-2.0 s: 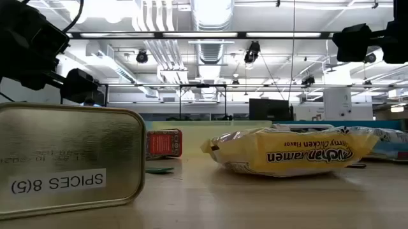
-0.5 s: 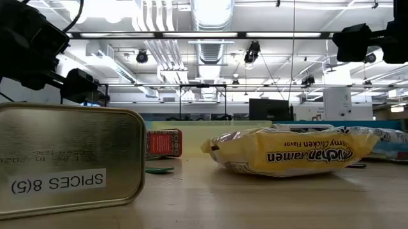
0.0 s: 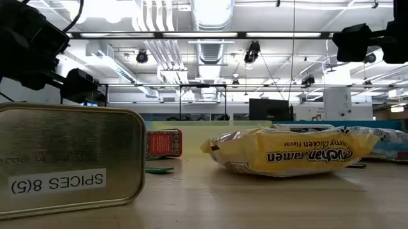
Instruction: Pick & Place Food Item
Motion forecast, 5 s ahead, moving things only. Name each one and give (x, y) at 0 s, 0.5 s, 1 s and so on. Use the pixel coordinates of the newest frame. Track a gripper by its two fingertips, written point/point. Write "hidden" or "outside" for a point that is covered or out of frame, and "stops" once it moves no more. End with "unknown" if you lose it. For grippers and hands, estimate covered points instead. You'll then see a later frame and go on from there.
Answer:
robot's left gripper: (95, 89)/(51, 68) (95, 89)/(51, 68) (95, 89)/(51, 68) (95, 89)/(51, 68) (97, 83)/(49, 75) (102, 56)/(57, 32) (103, 32)/outside (115, 50)/(93, 18) (115, 58)/(94, 27) stops
robot's right gripper: (390, 29)/(334, 39) (390, 29)/(334, 39) (390, 29)/(334, 39) (390, 29)/(334, 39) (391, 29)/(334, 39) (391, 10)/(334, 40) outside/(339, 5) outside/(320, 29) (336, 29)/(319, 58) (344, 97)/(326, 109) (373, 145)/(340, 140)

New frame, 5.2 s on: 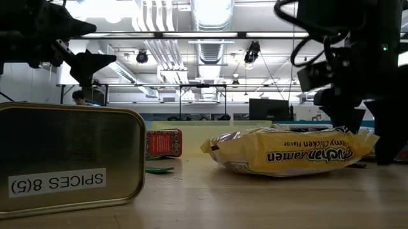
black plastic fork: (347, 160) (347, 160) (350, 160) (357, 150) (349, 124) (329, 97) (314, 87) hidden hidden hidden hidden
robot's right gripper: (384, 166)/(346, 155) (368, 166)/(346, 158) (363, 171)/(356, 168) (359, 162)/(358, 162) (344, 122)/(344, 123) (316, 91)/(316, 91) (307, 93)/(307, 93) (311, 114)/(311, 114) (321, 135)/(321, 135) (322, 151)/(322, 150) (322, 150)/(323, 150)

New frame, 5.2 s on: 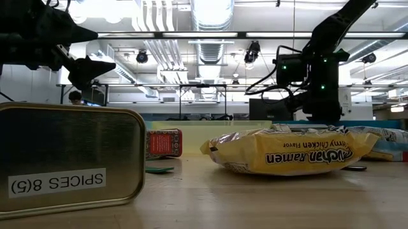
robot's right gripper: (322, 150)/(323, 149) (322, 150)/(324, 149) (318, 129)/(323, 130) (324, 106)/(324, 107) (337, 85)/(335, 87) (365, 81)/(363, 83) (387, 107)/(386, 108) (386, 114)/(371, 117) (389, 139)/(352, 128) (400, 158)/(358, 142) (381, 157)/(362, 148)

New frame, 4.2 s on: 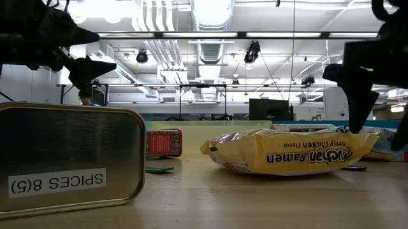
blue and yellow ramen packet: (376, 144) (377, 143) (377, 143) (376, 126) (375, 109) (364, 89) (325, 62) (312, 42) (268, 36) (242, 70) (237, 104)
robot's left gripper: (116, 66)/(98, 38) (116, 66)/(99, 38) (116, 66)/(99, 38) (116, 66)/(100, 39) (116, 66)/(100, 39) (116, 66)/(100, 38) (116, 65)/(101, 37) (117, 50)/(99, 18) (117, 46)/(99, 13) (118, 60)/(109, 29) (124, 73)/(119, 47)
robot's right gripper: (395, 150)/(355, 136) (389, 156)/(353, 140) (375, 154)/(368, 151) (377, 153)/(377, 153) (352, 107)/(352, 107) (323, 55)/(323, 55) (305, 31)/(305, 31) outside outside (229, 42)/(229, 42) (219, 85)/(219, 85)

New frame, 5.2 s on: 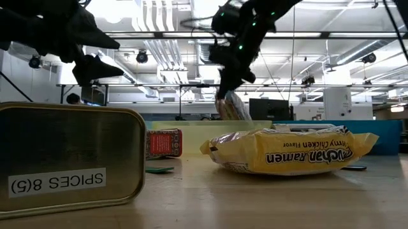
blue and yellow ramen packet: (236, 116) (237, 132) hidden hidden hidden hidden hidden hidden hidden hidden hidden
pale yellow bin: (212, 139) (219, 138) (222, 138) (226, 138) stops
blue bin: (336, 137) (344, 137) (348, 137) (353, 137) stops
robot's right gripper: (220, 99)/(220, 99) (218, 126)/(218, 126) (216, 128)/(216, 128) (220, 140)/(222, 139) (220, 140)/(223, 139) (218, 128)/(222, 128) (226, 96)/(230, 97) (276, 92)/(278, 93) (349, 82)/(353, 87) outside outside

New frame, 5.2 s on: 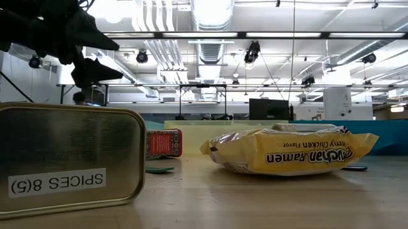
brown snack bag: hidden hidden hidden hidden hidden hidden (341, 14) (275, 14) (216, 18) (196, 17) (192, 20)
robot's left gripper: (123, 75)/(118, 48) (124, 72)/(119, 44) (125, 70)/(120, 40) (125, 69)/(120, 40) (125, 69)/(120, 39) (131, 42)/(111, 0) (153, 33)/outside (179, 33)/outside (183, 29)/outside (180, 41)/outside (176, 27)/outside
robot's right gripper: outside outside outside outside outside outside (372, 8)/(372, 8) (286, 9)/(286, 10) (226, 12)/(226, 12) (205, 11)/(205, 11) (206, 17)/(206, 17)

